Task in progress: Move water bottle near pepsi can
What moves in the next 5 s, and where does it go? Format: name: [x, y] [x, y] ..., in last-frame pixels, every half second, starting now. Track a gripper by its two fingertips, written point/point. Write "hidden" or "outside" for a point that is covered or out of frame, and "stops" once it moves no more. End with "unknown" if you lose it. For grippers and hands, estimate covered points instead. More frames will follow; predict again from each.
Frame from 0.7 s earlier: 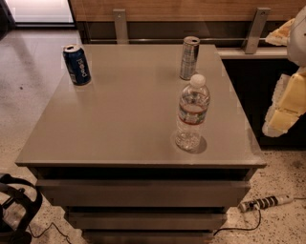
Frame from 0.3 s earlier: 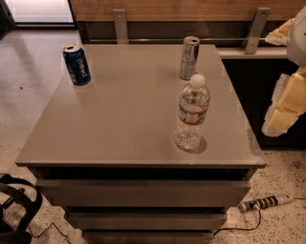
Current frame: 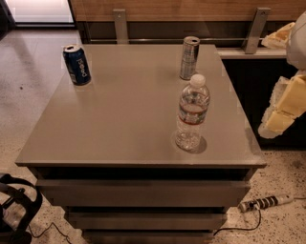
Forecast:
clear plastic water bottle: [192, 114] [192, 114] [192, 114] [192, 114] [192, 114] [192, 114] [192, 114] [192, 114] [191, 115] [187, 108] [177, 84]
robot gripper with yellow fingers: [263, 134]/[262, 43] [251, 144]/[253, 61] [239, 146]/[242, 70] [227, 145]/[230, 74] [214, 144]/[219, 78] [203, 141]/[208, 81] [191, 137]/[197, 85] [184, 123]/[191, 97] [182, 122]/[190, 99] [179, 114]/[186, 92] [169, 89]/[177, 70]

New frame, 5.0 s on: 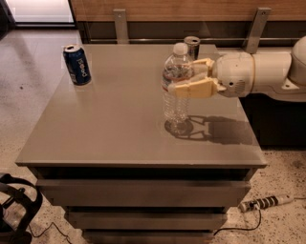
clear plastic water bottle: [177, 84] [159, 71] [141, 57] [111, 59] [103, 58] [107, 57] [113, 55] [112, 58] stops
robot gripper with yellow fingers: [169, 89]/[177, 70] [150, 75]/[158, 58] [131, 61]/[140, 47] [100, 61]/[109, 47] [91, 60]/[101, 46] [95, 57]/[105, 45] [102, 54]/[111, 42] [100, 58]/[109, 46] [99, 61]/[108, 50] stops

